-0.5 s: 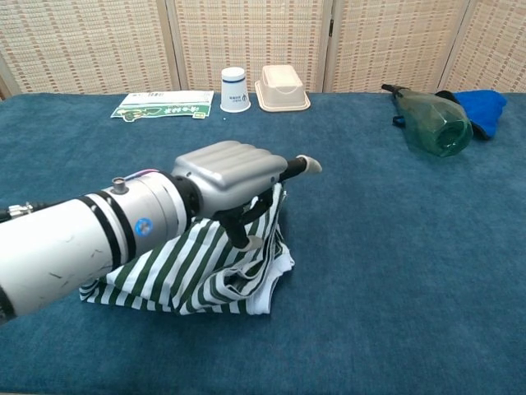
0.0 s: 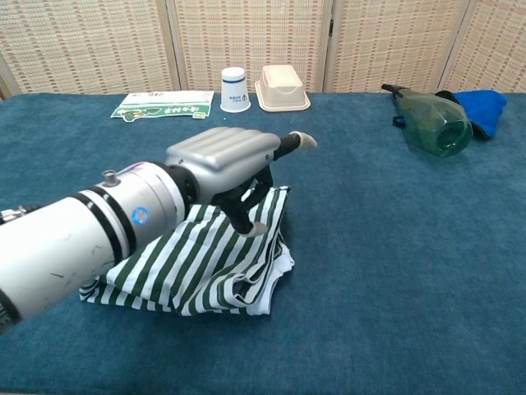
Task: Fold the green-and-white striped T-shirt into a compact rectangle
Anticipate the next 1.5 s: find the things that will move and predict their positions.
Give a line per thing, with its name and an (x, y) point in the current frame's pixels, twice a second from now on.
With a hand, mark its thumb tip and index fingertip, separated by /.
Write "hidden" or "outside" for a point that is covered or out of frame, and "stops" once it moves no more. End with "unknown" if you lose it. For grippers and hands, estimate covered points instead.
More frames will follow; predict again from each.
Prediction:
five-fingered robot hand: (265, 229)/(314, 144) (147, 191)/(185, 104) (10, 190)/(39, 107) outside

